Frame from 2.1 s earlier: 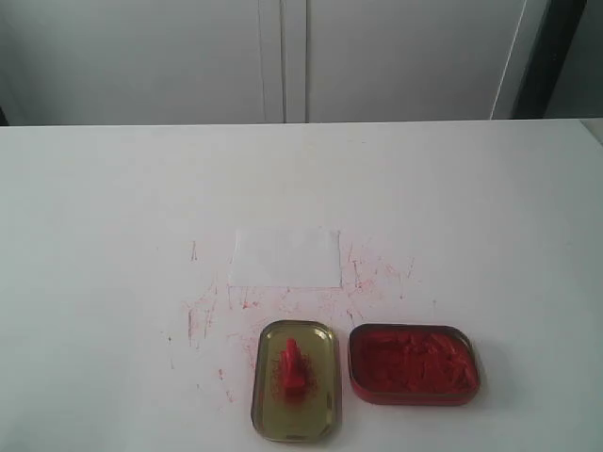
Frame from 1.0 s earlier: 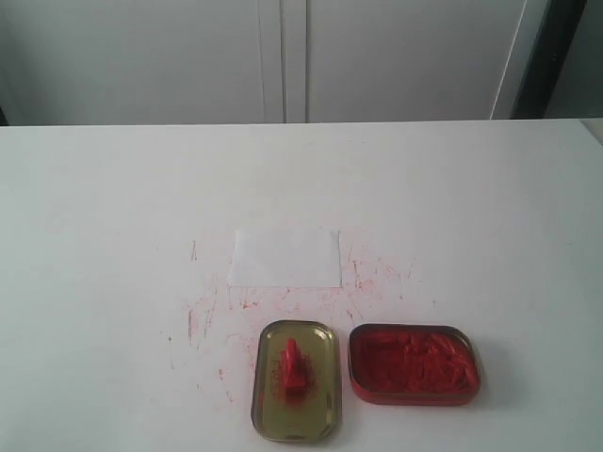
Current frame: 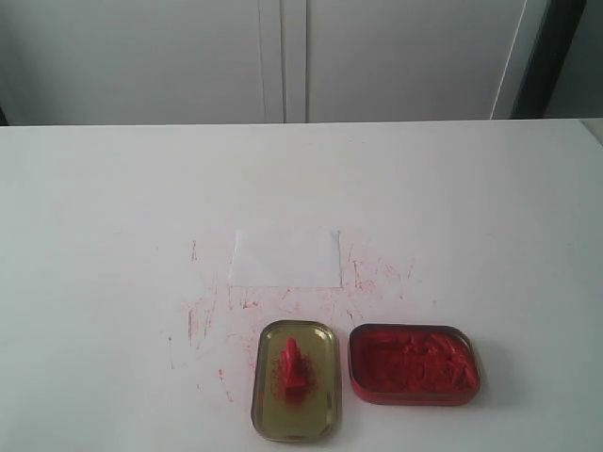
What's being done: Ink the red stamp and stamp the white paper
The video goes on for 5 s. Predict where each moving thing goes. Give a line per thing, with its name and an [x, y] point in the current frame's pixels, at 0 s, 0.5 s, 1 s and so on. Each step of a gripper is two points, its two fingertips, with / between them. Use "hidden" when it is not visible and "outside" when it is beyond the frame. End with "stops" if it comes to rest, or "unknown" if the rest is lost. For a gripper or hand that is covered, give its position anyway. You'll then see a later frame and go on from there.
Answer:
robot's right gripper: outside outside outside [540, 323]/[541, 323] [450, 321]/[450, 321] [358, 328]/[358, 328] [292, 338]/[293, 338] [272, 348]/[299, 340] [278, 352]/[304, 345] [276, 366]/[302, 359] [277, 370]/[303, 363]

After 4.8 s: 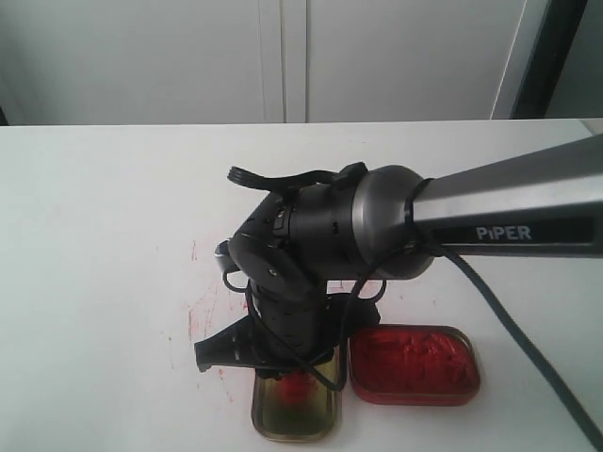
red stamp: [293, 367] [293, 367] [291, 357] [308, 330] [386, 334] [408, 340] [421, 345] [421, 351] [419, 366] [415, 365] [413, 364]
robot's right gripper: [278, 371]/[303, 363] [279, 370]/[301, 365] [280, 357]/[292, 353] [300, 329]/[312, 325] [380, 341]/[392, 338] [435, 349]/[447, 346] [422, 348]/[434, 346] [420, 351]/[429, 344] [408, 364]/[416, 357] [407, 376]/[415, 369] [407, 378]/[415, 371]

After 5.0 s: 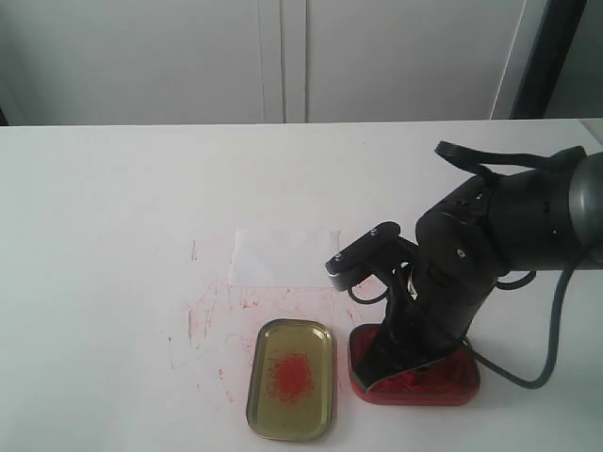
red stamp: [413, 364] [412, 357] [411, 350] [412, 356] [413, 363] [407, 363] [406, 362] [404, 357] [403, 350] [377, 302] [343, 264]
red ink tin: [414, 364] [411, 359] [409, 353] [410, 359] [412, 365] [405, 365] stops
robot's right gripper: [407, 378]/[415, 371] [407, 369]/[416, 362] [399, 352]/[409, 346] [408, 366]/[418, 361] [402, 366]/[412, 362] [395, 364]/[406, 361] [396, 367]/[406, 363] [391, 351]/[401, 346] [393, 351]/[403, 346] [371, 302]/[381, 299] [335, 267]/[345, 265]

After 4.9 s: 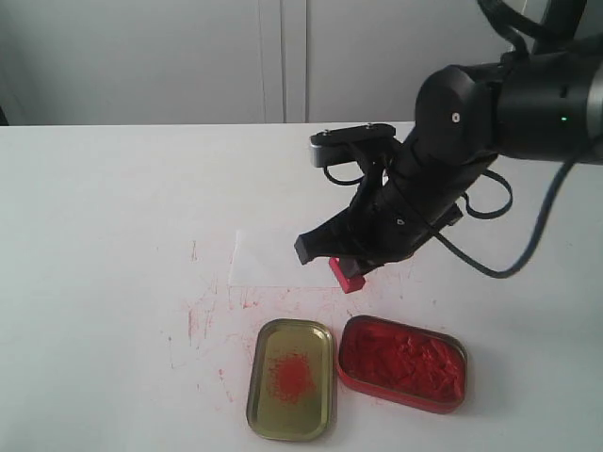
red stamp: [349, 269] [319, 242] [290, 239] [281, 245] [284, 248] [284, 251] [284, 251] [284, 251] [286, 251] [289, 251] [290, 255]
robot's right gripper: [344, 273]/[354, 270] [312, 239]/[321, 237] [276, 242]/[285, 239] [279, 246]/[287, 242] [280, 255]/[288, 252] [285, 269]/[293, 265] [286, 272]/[293, 268] [287, 272]/[295, 268] [287, 271]/[295, 267] [286, 256]/[294, 252] [287, 259]/[295, 255]

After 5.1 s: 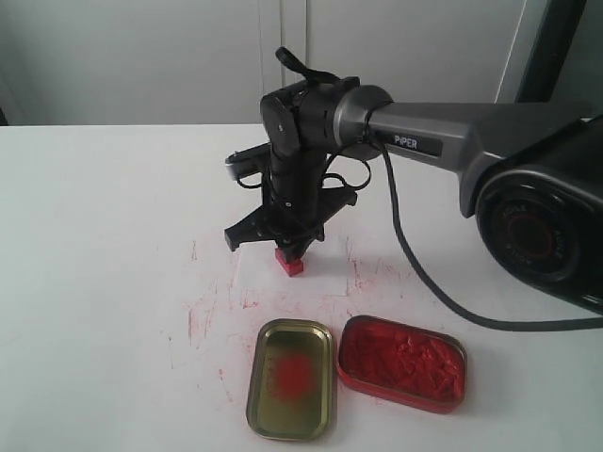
red stamp: [290, 256] [286, 240] [285, 241] [305, 244] [325, 248] [346, 253] [367, 258] [383, 262] [386, 263] [394, 264] [399, 264]
white paper: [292, 264] [287, 250] stops
robot's right gripper: [285, 258]/[293, 255] [280, 242]/[289, 240] [278, 242]/[287, 241] [283, 242]/[292, 240] [326, 249]/[335, 248] [372, 255]/[380, 257] [371, 255]/[379, 259] [370, 260]/[377, 264] [372, 258]/[382, 264] [374, 250]/[397, 265] [397, 239]/[420, 254]

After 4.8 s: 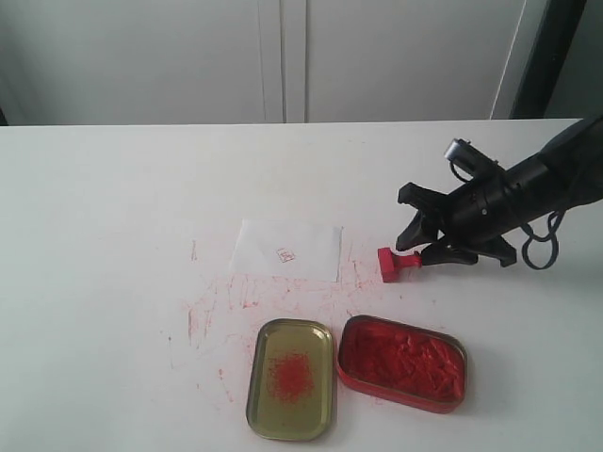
robot's right gripper: [390, 246]/[414, 261] [412, 249]/[416, 252] [498, 287]/[498, 287] [568, 306]/[568, 306] [596, 321]/[596, 321] outside outside outside outside outside outside

